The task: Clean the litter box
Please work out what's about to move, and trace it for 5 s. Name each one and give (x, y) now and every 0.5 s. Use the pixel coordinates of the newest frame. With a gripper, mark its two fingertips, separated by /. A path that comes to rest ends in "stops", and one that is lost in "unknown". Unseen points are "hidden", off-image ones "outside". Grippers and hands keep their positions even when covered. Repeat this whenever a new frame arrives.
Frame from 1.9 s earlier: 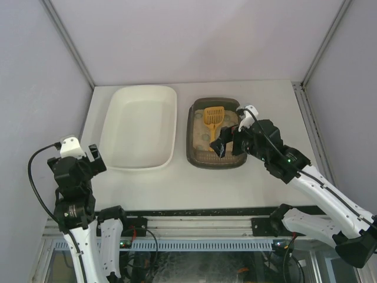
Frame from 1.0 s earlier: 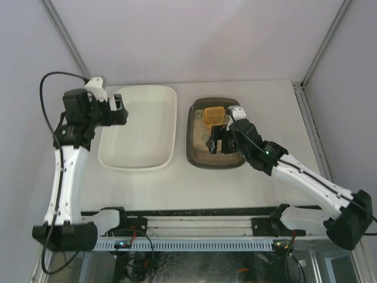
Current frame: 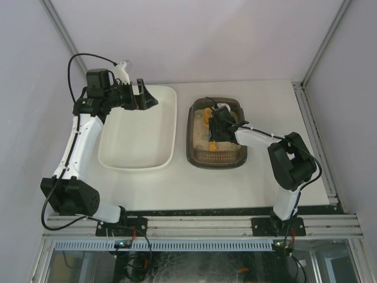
yellow slotted litter scoop: (213, 122) (212, 120) (213, 119) (211, 119) (210, 120) (210, 122) (212, 126) (213, 120) (213, 120) (216, 121) (227, 136)
robot's left gripper: (142, 101)/(158, 102) (149, 104)/(163, 105) (157, 103)/(172, 104) (180, 108)/(194, 109) (192, 108)/(203, 108) (201, 112)/(205, 112) (206, 119)/(206, 119) (205, 114)/(205, 114) (204, 115)/(204, 115) (202, 116)/(204, 115) (177, 120)/(192, 111)
robot's right gripper: (211, 138)/(219, 138) (214, 133)/(215, 133) (215, 130)/(216, 130) (214, 136)/(214, 136) (214, 136)/(215, 136) (213, 137)/(214, 137) (211, 138)/(219, 138) (214, 146)/(229, 147) (211, 141)/(222, 141) (212, 141)/(212, 141) (227, 149)/(228, 150)

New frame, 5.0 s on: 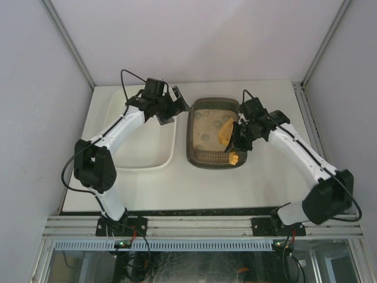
yellow slotted litter scoop: (228, 137) (221, 142) (213, 140) (211, 135) (212, 129) (215, 129) (219, 126) (214, 129) (196, 129) (169, 133) (160, 141)
grey-green litter clump: (205, 137) (205, 137) (203, 135) (201, 131) (203, 123) (208, 123) (212, 122) (213, 126) (197, 125) (170, 127) hidden
robot's left gripper: (175, 120)/(191, 110) (166, 117)/(181, 105) (162, 116)/(177, 103) (158, 114)/(174, 102) (156, 111)/(172, 101) (156, 111)/(172, 101) (158, 112)/(174, 103) (158, 111)/(174, 103) (133, 95)/(150, 93) (97, 123)/(116, 116) (90, 126)/(110, 117)
robot's right gripper: (228, 152)/(228, 153) (221, 157)/(222, 157) (212, 153)/(213, 154) (206, 149)/(207, 149) (209, 145)/(210, 146) (211, 143)/(212, 143) (216, 142)/(216, 142) (209, 145)/(209, 145) (199, 143)/(200, 143) (170, 151)/(170, 151) (171, 160)/(171, 159)

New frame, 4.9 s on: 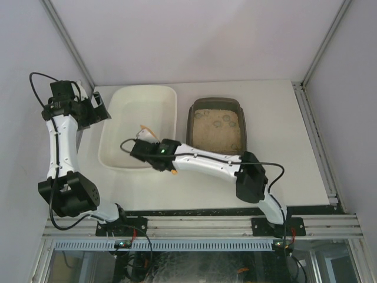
yellow slotted litter scoop: (155, 143) (193, 127) (223, 132) (225, 130) (220, 124) (219, 123) (217, 131) (219, 132) (220, 128) (219, 128) (212, 128)
grey-green litter clump: (217, 124) hidden (217, 124) (217, 124) (214, 122) (211, 121) (208, 127) (210, 126) (212, 122) (211, 122) (204, 122)
robot's left gripper: (90, 126)/(110, 117) (97, 115)/(115, 107) (174, 108)/(190, 99) (188, 111)/(201, 100) (190, 110)/(203, 99) (184, 115)/(196, 104) (170, 117)/(184, 107) (157, 122)/(172, 114) (153, 125)/(169, 118) (153, 125)/(169, 118) (148, 124)/(165, 117)
robot's right gripper: (168, 158)/(169, 158) (187, 147)/(188, 146) (230, 148)/(231, 148) (226, 146)/(226, 146) (218, 139)/(219, 139) (215, 137)/(216, 137) (215, 142)/(216, 142) (214, 146)/(214, 147) (217, 142)/(217, 142) (215, 144)/(215, 144) (211, 140)/(211, 141)

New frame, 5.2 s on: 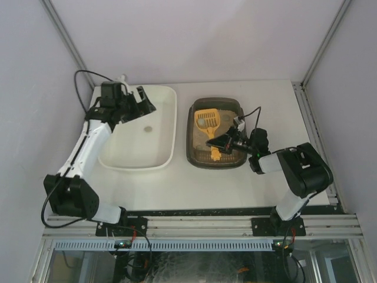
yellow slotted litter scoop: (209, 128) (183, 127) (169, 136) (161, 140) (186, 124) (226, 125) (224, 126) (221, 123) (224, 123) (219, 121) (221, 122)
grey-green litter clump: (201, 122) (175, 124) hidden hidden (131, 165) (127, 167) stops
grey-green litter clump: (226, 118) hidden hidden (226, 118) (226, 118) hidden hidden hidden hidden (214, 118) (214, 118)
robot's left gripper: (137, 115)/(154, 108) (96, 112)/(114, 101) (95, 122)/(112, 111) (93, 122)/(111, 112) (128, 104)/(143, 92) (184, 113)/(199, 103) (170, 117)/(184, 108) (166, 122)/(181, 113) (166, 124)/(181, 116) (167, 126)/(182, 118) (164, 128)/(179, 121)
robot's right gripper: (206, 142)/(206, 143) (185, 146)/(186, 146) (172, 155)/(172, 154) (176, 153)/(176, 152) (205, 131)/(206, 130) (234, 138)/(235, 138) (233, 140)/(233, 140) (223, 138)/(224, 137) (225, 137)/(226, 137) (215, 137)/(215, 137) (217, 138)/(217, 138)

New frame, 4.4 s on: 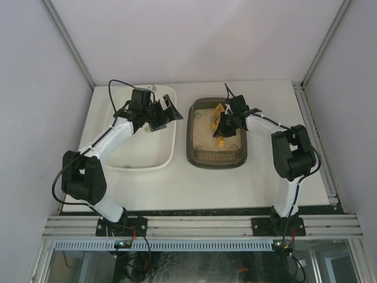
yellow slotted litter scoop: (219, 121) (220, 122) (222, 123) (222, 124) (221, 127) (215, 127) (203, 121) (175, 132) (159, 135) (168, 134) (214, 125)
grey-green litter clump: (214, 119) (214, 118) (214, 117) (214, 117) (213, 119) (208, 122) (196, 117) (169, 130) hidden hidden (128, 150)
robot's left gripper: (167, 126)/(182, 117) (164, 128)/(179, 120) (159, 135)/(174, 128) (148, 135)/(165, 131) (144, 137)/(162, 134) (130, 117)/(151, 116) (109, 120)/(130, 118) (100, 119)/(120, 114) (96, 116)/(116, 109) (98, 115)/(117, 108) (146, 105)/(162, 97)
robot's right gripper: (215, 137)/(215, 137) (216, 135)/(217, 135) (220, 142)/(220, 142) (219, 140)/(219, 140) (217, 143)/(217, 143) (215, 143)/(215, 143) (200, 140)/(201, 140) (179, 152)/(180, 152) (173, 151)/(173, 151) (179, 145)/(179, 144) (226, 131)/(227, 131)

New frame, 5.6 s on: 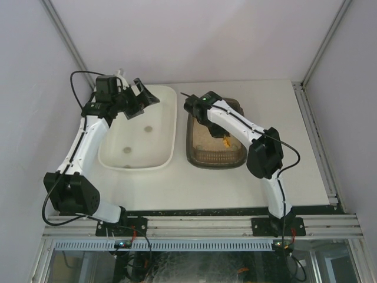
yellow slotted litter scoop: (222, 121) (228, 124) (229, 129) (228, 127) (228, 124) (220, 120) (218, 122) (217, 123) (218, 127) (221, 132) (224, 134)
grey-green litter clump: hidden hidden hidden hidden hidden hidden (213, 119) (210, 120) (210, 122) (213, 126) (216, 130)
robot's left gripper: (144, 110)/(159, 100) (137, 119)/(151, 109) (137, 119)/(151, 108) (137, 119)/(150, 108) (136, 120)/(150, 109) (136, 122)/(149, 111) (136, 122)/(149, 111) (136, 124)/(150, 113) (134, 125)/(148, 115) (113, 124)/(132, 117) (105, 141)/(127, 135)
robot's right gripper: (229, 136)/(229, 136) (236, 139)/(237, 139) (235, 145)/(236, 145) (229, 142)/(230, 142) (233, 138)/(234, 138) (223, 135)/(224, 134) (215, 138)/(215, 138) (213, 138)/(214, 138) (217, 146)/(218, 146) (220, 148)/(220, 148) (223, 148)/(223, 149)

